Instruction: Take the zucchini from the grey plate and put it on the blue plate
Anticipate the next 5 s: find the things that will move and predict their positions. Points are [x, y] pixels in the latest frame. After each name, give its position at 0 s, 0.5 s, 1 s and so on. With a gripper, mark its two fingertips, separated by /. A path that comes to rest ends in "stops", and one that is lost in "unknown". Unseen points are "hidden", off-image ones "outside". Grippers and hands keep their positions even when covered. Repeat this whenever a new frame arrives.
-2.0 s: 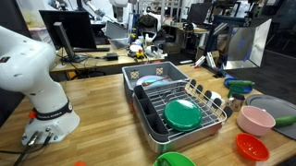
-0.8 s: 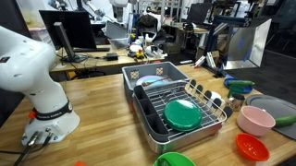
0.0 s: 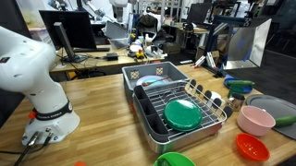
gripper: outside outside/[293, 115] outside/[293, 113] outside/[286, 115] [293, 127]/[282, 115] [289, 122]/[280, 109] [287, 124]/[277, 111] [286, 126]/[277, 114] [282, 126]/[275, 117] [282, 124]/[279, 119] [285, 124]/[281, 119]

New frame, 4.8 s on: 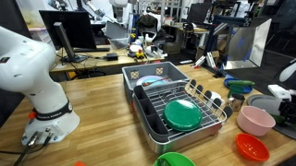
green zucchini: [285, 121] [281, 109] [277, 100] [273, 92] [270, 84] [268, 79] [264, 75] [256, 77] [251, 81] [248, 84] [246, 85]
gripper: [284, 125]/[280, 120] [284, 116]/[282, 112] [276, 96]/[275, 93] [270, 91]/[269, 88] [270, 91]/[269, 88] [272, 88]/[271, 84] [265, 80]/[264, 76] [257, 81]/[255, 77] [253, 86]/[250, 82] [252, 89]/[249, 85] [249, 89]/[246, 85]

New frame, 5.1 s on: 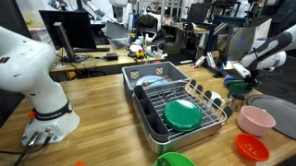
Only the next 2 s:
gripper: [249, 89]/[246, 85] [249, 89]/[246, 86] [251, 90]/[244, 84] [253, 83]/[245, 76] [259, 83]/[252, 76]

